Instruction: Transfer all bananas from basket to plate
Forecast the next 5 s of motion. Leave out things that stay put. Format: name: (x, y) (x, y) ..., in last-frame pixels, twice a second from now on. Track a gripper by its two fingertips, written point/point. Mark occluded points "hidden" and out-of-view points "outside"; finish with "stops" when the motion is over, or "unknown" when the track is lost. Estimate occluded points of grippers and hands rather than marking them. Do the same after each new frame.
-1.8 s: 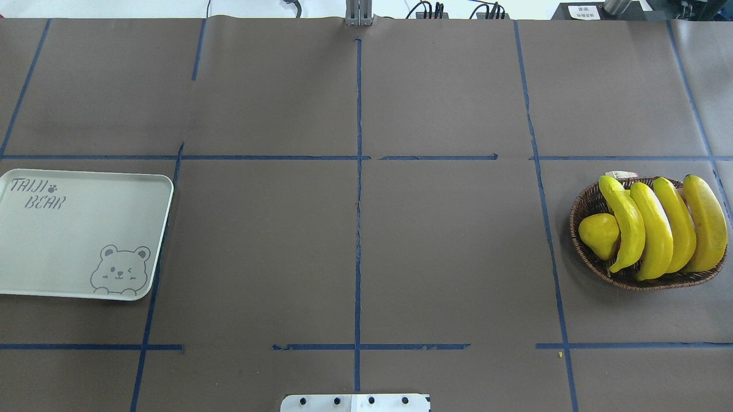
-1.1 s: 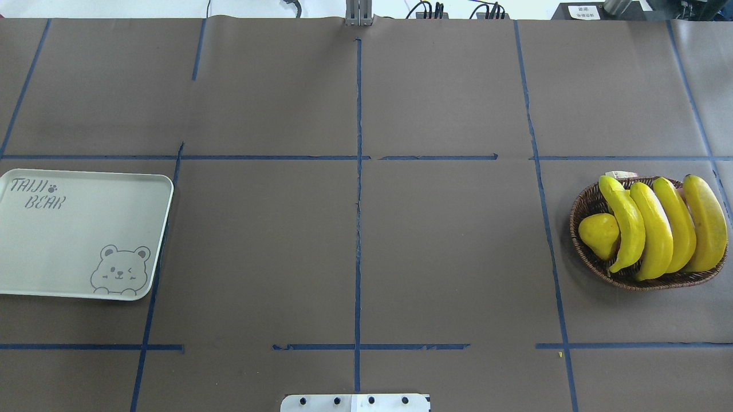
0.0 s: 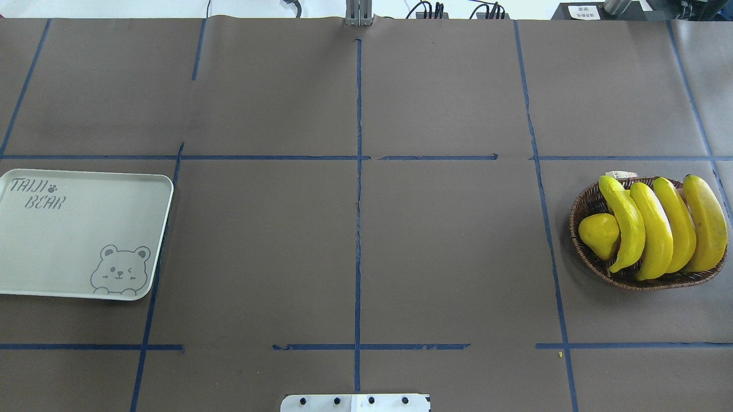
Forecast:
yellow banana: (707, 224) (707, 224) (707, 224) (705, 224) (704, 224) (702, 223) (702, 223) (702, 223) (706, 224) (720, 218) (731, 212)
robot's right gripper: outside outside outside (719, 211)/outside (705, 227)/outside (699, 233)/outside (695, 239)/outside (692, 242)/(732, 238) (698, 242)/(715, 240) (720, 236)/outside outside

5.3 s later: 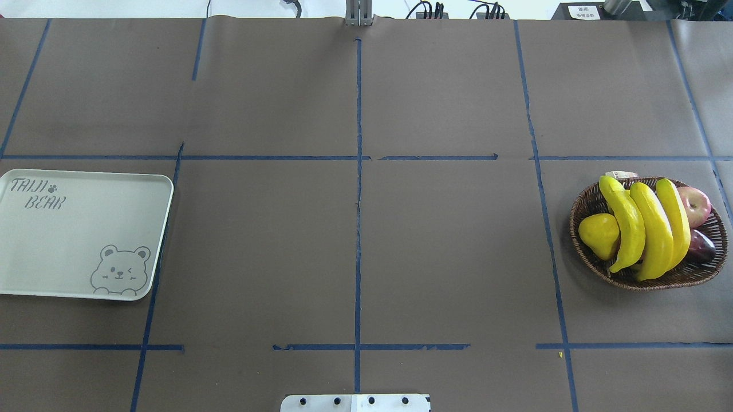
yellow banana: hidden hidden (634, 82) (516, 116) (440, 152) (364, 189) (350, 191) (342, 193) (343, 198) (345, 202) (333, 200)
robot's left gripper: outside outside outside/(10, 127) (106, 125)/(139, 113) (206, 127)/(238, 103) (265, 130)/(297, 101) (306, 148)/(341, 118) (327, 161)/(362, 131) (333, 166)/(366, 139) (345, 165)/(364, 150) (347, 165)/(361, 154)
robot's right gripper: outside outside (611, 90)/(627, 92) (495, 132)/(512, 134) (387, 182)/(407, 184) (348, 206)/(368, 209) (334, 207)/(355, 210) (326, 210)/(347, 213) (325, 210)/(346, 213) (324, 209)/(345, 212) (318, 206)/(355, 212)

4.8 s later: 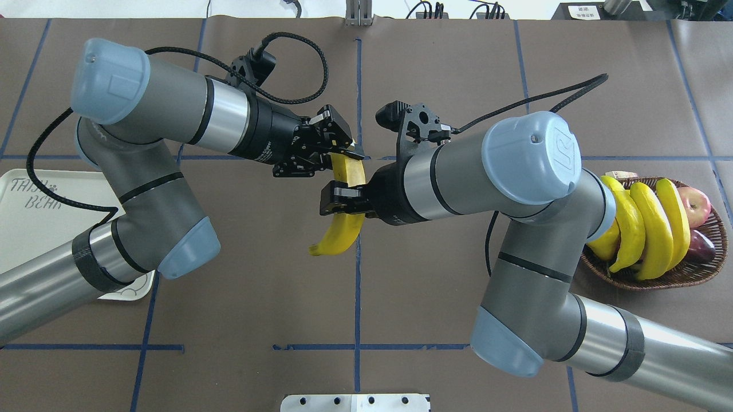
yellow banana: (346, 204) (320, 196) (290, 188) (157, 193) (49, 207) (14, 216) stops
robot's left gripper: (347, 165)/(362, 154) (345, 165)/(359, 154) (293, 151)/(306, 142) (168, 145)/(181, 137) (46, 177)/(61, 172) (14, 190)/(30, 185) (7, 195)/(24, 190) outside/(37, 181) (12, 168)/(55, 157) (45, 152)/(88, 137) (98, 166)/(139, 149)
robot's right gripper: (323, 209)/(348, 212) (313, 202)/(362, 211) (330, 199)/(379, 209) (382, 167)/(428, 181) (410, 155)/(454, 171) (415, 153)/(459, 169) (417, 153)/(460, 169) (426, 148)/(470, 164) (491, 143)/(534, 159) (566, 179)/(612, 183) (609, 214)/(654, 209)

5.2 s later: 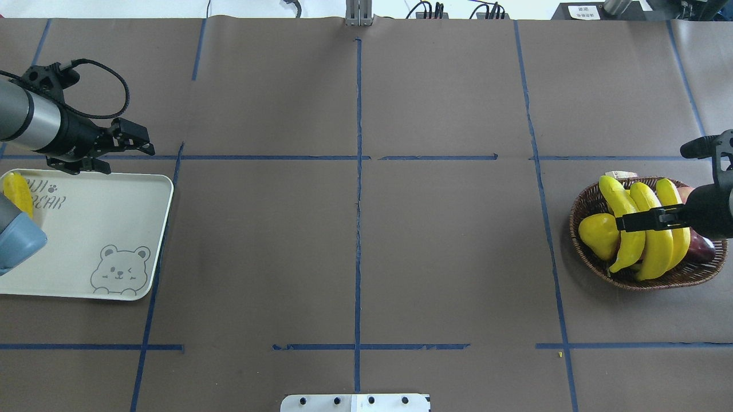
yellow banana: (654, 231) (654, 231) (654, 231) (654, 231) (656, 229) (672, 218) (703, 179) (599, 149) (459, 157) (387, 181) (367, 192)
robot's left gripper: (110, 168)/(151, 151) (123, 171)/(163, 153) (127, 174)/(167, 157) (129, 176)/(169, 159) (129, 176)/(169, 159) (130, 176)/(170, 159) (131, 177)/(171, 160) (167, 175)/(206, 158) (244, 165)/(278, 138) (297, 170)/(326, 136) (329, 175)/(359, 139)
robot's right gripper: (618, 223)/(662, 217) (630, 235)/(674, 230) (638, 238)/(682, 234) (642, 240)/(678, 238) (648, 239)/(669, 238) (666, 225)/(684, 225) (707, 185)/(721, 187) (589, 152)/(603, 152) (448, 162)/(464, 165) (373, 190)/(392, 193) (358, 202)/(377, 204)

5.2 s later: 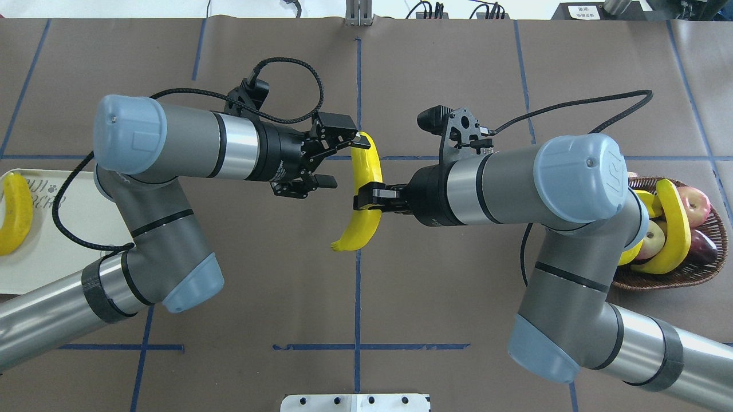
yellow banana: (364, 195) (365, 201) (365, 208) (352, 211) (279, 195) (150, 197) (64, 226) (47, 230) (44, 228) stops
robot's left gripper: (337, 181)/(367, 145) (354, 190)/(385, 156) (364, 183)/(381, 164) (364, 176)/(376, 163) (280, 163)/(293, 151) (135, 169)/(149, 160) (70, 201)/(86, 193) (52, 206)/(68, 200) (44, 206)/(61, 200) (27, 203)/(68, 192) (50, 186)/(92, 176)
robot's right gripper: (356, 203)/(375, 206) (354, 206)/(373, 209) (353, 209)/(376, 212) (347, 207)/(393, 213) (357, 203)/(403, 209) (368, 196)/(413, 203) (370, 195)/(415, 202) (370, 194)/(415, 202) (370, 192)/(415, 200) (374, 189)/(419, 198) (431, 182)/(476, 193)

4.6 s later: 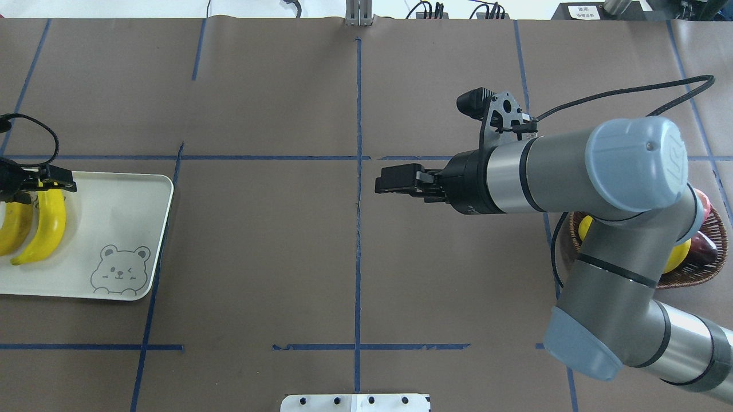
yellow banana: hidden (623, 222) (623, 222) (623, 222) (623, 222) (623, 222) (624, 220) (626, 216) (627, 212) (629, 179) (520, 156)
robot's left gripper: (30, 200)/(73, 189) (57, 182)/(98, 172) (73, 173)/(114, 162) (88, 175)/(127, 164) (89, 177)/(129, 166) (88, 178)/(128, 167) (90, 179)/(130, 168) (92, 179)/(131, 168) (93, 178)/(132, 167) (95, 177)/(134, 167) (133, 166)/(171, 151)
robot's right gripper: (379, 186)/(424, 195) (458, 188)/(503, 200) (560, 216)/(602, 229) (618, 218)/(655, 235) (626, 220)/(662, 237) (617, 230)/(653, 246) (609, 238)/(646, 253) (609, 239)/(639, 252) (622, 234)/(637, 241) (637, 204)/(650, 211) (511, 168)/(526, 174)

